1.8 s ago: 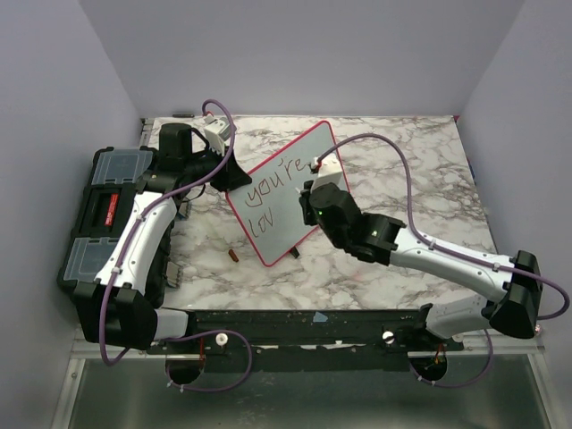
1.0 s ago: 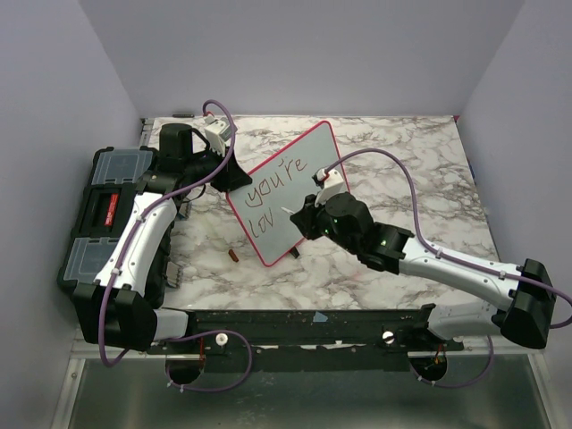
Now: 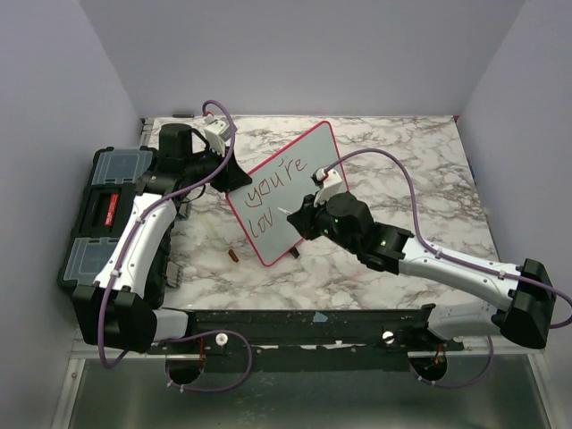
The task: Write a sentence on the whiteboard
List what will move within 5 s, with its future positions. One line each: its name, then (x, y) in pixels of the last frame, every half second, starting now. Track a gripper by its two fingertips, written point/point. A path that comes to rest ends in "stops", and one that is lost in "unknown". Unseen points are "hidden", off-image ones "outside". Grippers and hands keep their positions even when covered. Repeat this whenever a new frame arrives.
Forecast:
white marker pen: (290, 214) (287, 219) (286, 223) (286, 219) (287, 213) (285, 216) (286, 222) (291, 222) (303, 207) (303, 209) (298, 205)
robot's right gripper: (290, 216)/(291, 215) (287, 220)/(289, 220) (285, 224)/(287, 224) (287, 219)/(289, 219) (285, 212)/(287, 212) (282, 216)/(284, 215) (283, 222)/(285, 221) (291, 223)/(293, 223) (301, 208)/(303, 207) (301, 209)/(303, 209) (296, 205)/(298, 205)

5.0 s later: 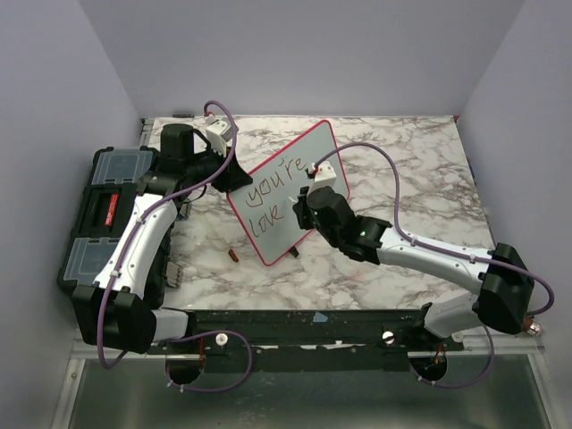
white marker pen: (298, 205) (294, 206) (291, 207) (290, 212) (291, 216) (293, 213) (291, 203) (289, 198) (292, 203) (296, 211) (304, 211)
robot's right gripper: (296, 205)/(298, 205) (292, 207)/(294, 206) (289, 209)/(291, 208) (288, 213)/(290, 212) (290, 218)/(292, 217) (293, 215)/(295, 215) (290, 203)/(293, 202) (288, 197)/(290, 197) (291, 204)/(293, 203) (295, 213)/(297, 212) (301, 213)/(303, 213)

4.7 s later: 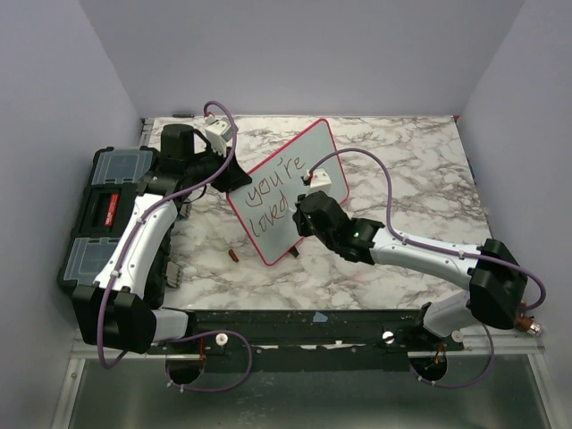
white marker pen: (298, 214) (308, 210) (319, 216) (324, 219) (324, 218) (323, 215) (324, 207) (318, 208) (302, 225) (293, 242) (289, 241)
robot's right gripper: (296, 215)/(298, 214) (308, 208)/(310, 208) (320, 218)/(323, 217) (322, 220)/(324, 219) (322, 219)/(324, 219) (321, 216)/(323, 215) (327, 206)/(329, 206) (319, 205)/(321, 205) (293, 234)/(295, 233) (292, 243)/(293, 242) (287, 239)/(289, 238)

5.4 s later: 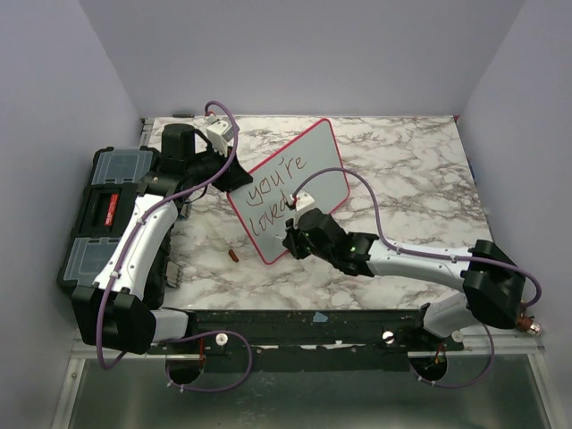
white marker pen: (286, 240) (284, 246) (288, 248) (289, 241) (285, 234) (285, 233) (289, 238) (293, 240) (298, 239) (305, 238) (301, 234)
robot's right gripper: (285, 240)/(287, 239) (283, 245)/(284, 244) (287, 247)/(289, 246) (290, 241)/(292, 240) (282, 228)/(284, 227) (283, 230)/(285, 229) (289, 238)/(290, 237) (293, 236)/(295, 235) (299, 237)/(301, 236) (301, 236)/(303, 235) (298, 231)/(300, 230)

